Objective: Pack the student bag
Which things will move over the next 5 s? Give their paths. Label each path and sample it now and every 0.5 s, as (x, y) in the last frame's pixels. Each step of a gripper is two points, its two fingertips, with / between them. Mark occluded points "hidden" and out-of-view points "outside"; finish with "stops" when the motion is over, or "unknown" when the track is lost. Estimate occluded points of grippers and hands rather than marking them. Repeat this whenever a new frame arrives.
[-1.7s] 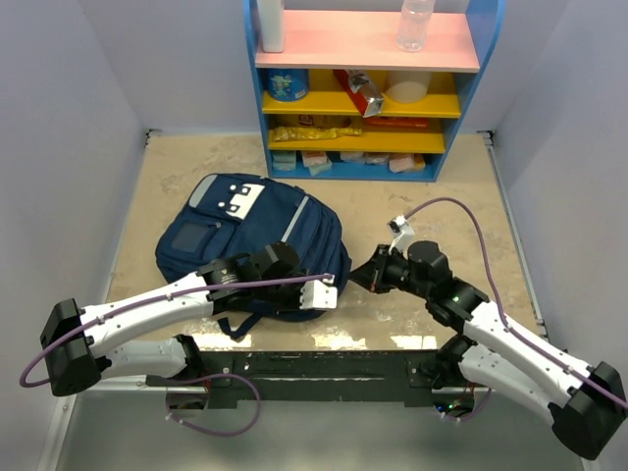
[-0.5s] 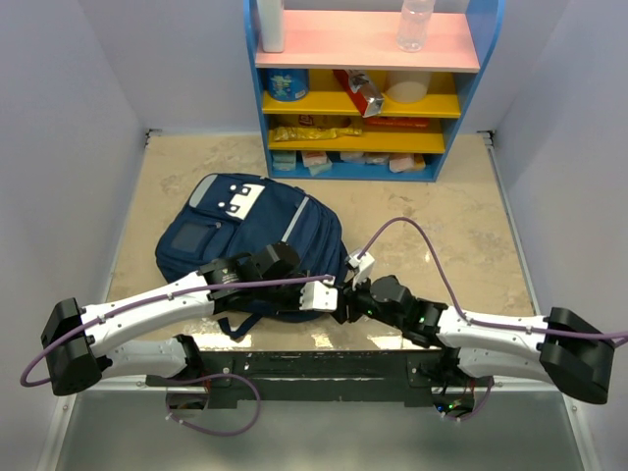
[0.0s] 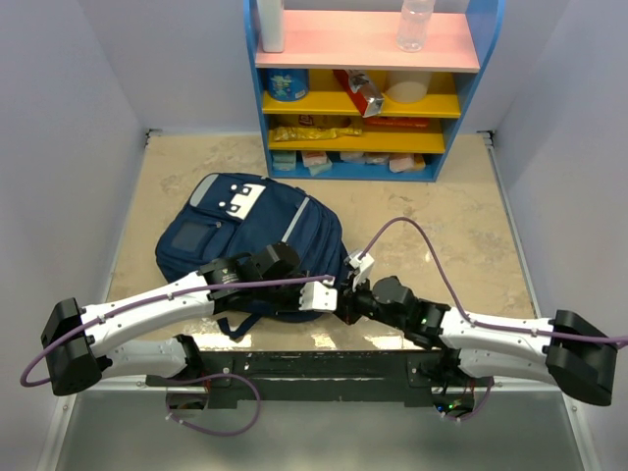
left gripper: (308, 306)/(308, 293) (307, 307)/(307, 294) (305, 309)/(305, 296) (301, 311)/(304, 299) (297, 313)/(302, 302) (298, 327)/(306, 312) (337, 298)/(337, 281) (359, 268)/(354, 255) (347, 274)/(344, 263) (343, 280)/(341, 269) (341, 278)/(339, 268)
right gripper: (335, 309)/(337, 314) (337, 304)/(339, 309) (345, 276)/(347, 280) (342, 249)/(344, 253) (339, 227)/(341, 231) (344, 227)/(346, 230) (354, 225)/(356, 229) (361, 227)/(363, 231) (356, 233)/(358, 237) (349, 237)/(351, 241) (347, 239)/(349, 243)

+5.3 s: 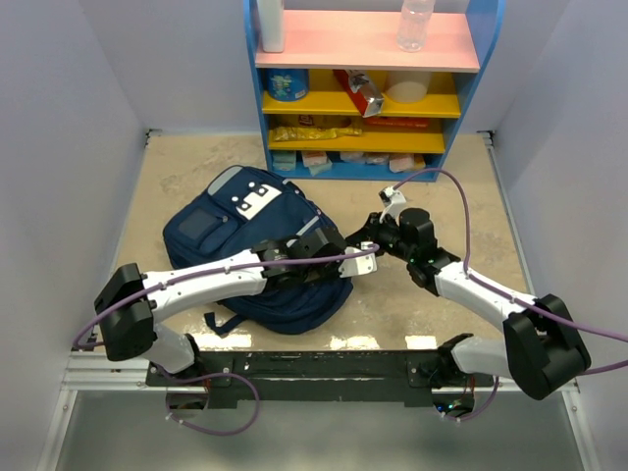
navy blue backpack: (258, 250) (258, 250) (258, 251) (257, 251) (257, 251) (260, 253) (271, 259) (270, 250) (270, 241) (270, 234) (270, 234)
left gripper: (339, 277)/(338, 267) (334, 312)/(333, 299) (362, 318)/(357, 300) (362, 314)/(355, 299) (353, 316)/(348, 301) (333, 318)/(333, 309) (315, 347)/(319, 339) (331, 322)/(332, 310) (347, 296)/(345, 281) (350, 268)/(347, 249) (264, 220)/(279, 197)
right gripper: (345, 239)/(347, 243) (346, 244)/(348, 247) (347, 245)/(349, 249) (346, 246)/(348, 250) (346, 247)/(348, 251) (346, 245)/(348, 249) (347, 242)/(349, 246) (349, 218)/(356, 225) (351, 194)/(363, 204) (354, 177)/(371, 190) (361, 201)/(383, 214)

